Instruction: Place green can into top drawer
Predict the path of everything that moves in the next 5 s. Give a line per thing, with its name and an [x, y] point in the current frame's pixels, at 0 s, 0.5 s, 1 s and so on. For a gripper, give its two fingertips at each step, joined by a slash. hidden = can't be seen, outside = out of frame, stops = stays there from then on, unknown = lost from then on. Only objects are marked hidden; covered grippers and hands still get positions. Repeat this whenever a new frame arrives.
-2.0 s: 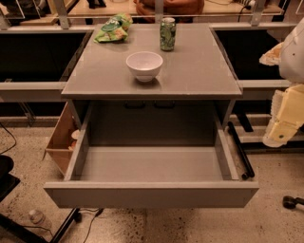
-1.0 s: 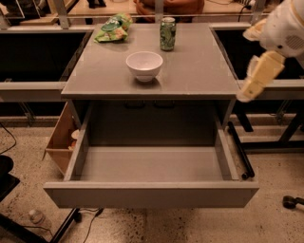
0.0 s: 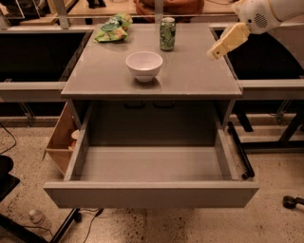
robot gripper with yellow fingers: [209, 56]/[232, 7] [190, 51]/[215, 7] [171, 45]/[198, 8] [163, 37]/[187, 13] [159, 33]/[183, 14] [153, 33]/[177, 15] [151, 31]/[174, 17] [149, 31]/[171, 19] [151, 32]/[169, 22] [152, 32]/[167, 25] [153, 32]/[166, 27]

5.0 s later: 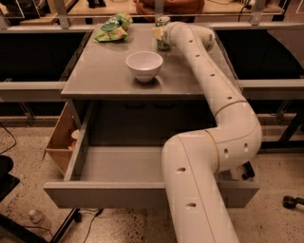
green soda can: [163, 33] [165, 32] [170, 28] [188, 18] [209, 10] [224, 23] [229, 37] [228, 40] [228, 42] [222, 54] [210, 83]
robot gripper with yellow fingers: [153, 32]/[166, 27] [154, 30]/[167, 25] [158, 25]/[173, 19] [175, 14]/[190, 8] [196, 7]/[209, 0] [207, 21]/[219, 11] [213, 37]/[223, 25] [213, 40]/[223, 28] [213, 44]/[222, 31] [207, 56]/[216, 44] [195, 85]/[204, 73]

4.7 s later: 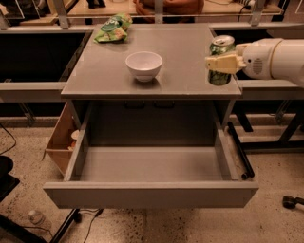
green soda can: [221, 60] [205, 94] [190, 118] [179, 134] [171, 137] [163, 140] [158, 141] [156, 142] [159, 144] [161, 147] [161, 147]
robot gripper with yellow fingers: [206, 63]/[215, 50] [190, 96]/[198, 84] [177, 121]/[185, 109] [167, 137]/[174, 124] [159, 141]/[166, 128] [152, 145]/[158, 131] [147, 146]/[152, 133] [145, 147]/[150, 133] [146, 153]/[158, 127] [146, 160]/[167, 121] [149, 159]/[171, 117]

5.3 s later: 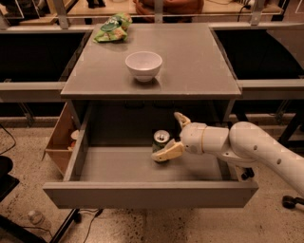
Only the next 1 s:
robot gripper with yellow fingers: [152, 157]/[175, 114] [178, 141]/[201, 91] [202, 112]/[222, 56]

